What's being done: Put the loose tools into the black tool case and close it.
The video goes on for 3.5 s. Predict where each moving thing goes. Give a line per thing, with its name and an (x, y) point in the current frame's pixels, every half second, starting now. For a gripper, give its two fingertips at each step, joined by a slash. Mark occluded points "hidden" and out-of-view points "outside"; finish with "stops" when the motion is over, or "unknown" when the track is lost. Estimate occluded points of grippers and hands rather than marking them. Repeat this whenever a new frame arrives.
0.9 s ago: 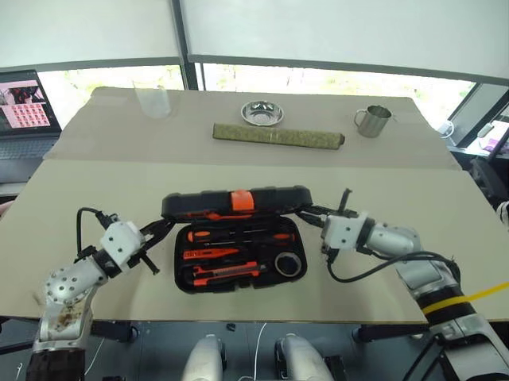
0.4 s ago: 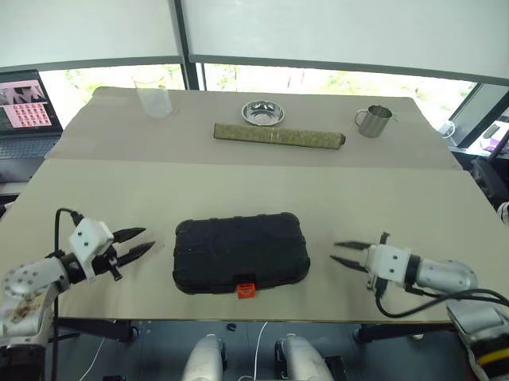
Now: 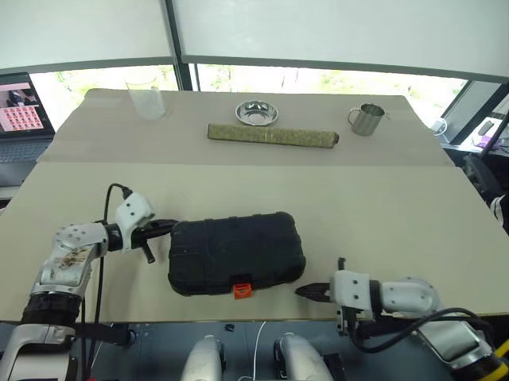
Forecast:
black tool case with orange latch: (236, 253) (226, 229) (228, 224) (225, 225) stops
left gripper: (179, 221)/(178, 226) (169, 234)/(169, 239) (174, 208)/(174, 210) (222, 212)/(223, 215) (224, 209)/(224, 211) (224, 210)/(224, 212) (226, 217)/(226, 221) (226, 219)/(226, 221)
right gripper: (295, 291)/(295, 293) (270, 235)/(270, 238) (281, 248)/(281, 251) (265, 241)/(265, 244) (257, 241)/(257, 244) (251, 244)/(251, 247) stops

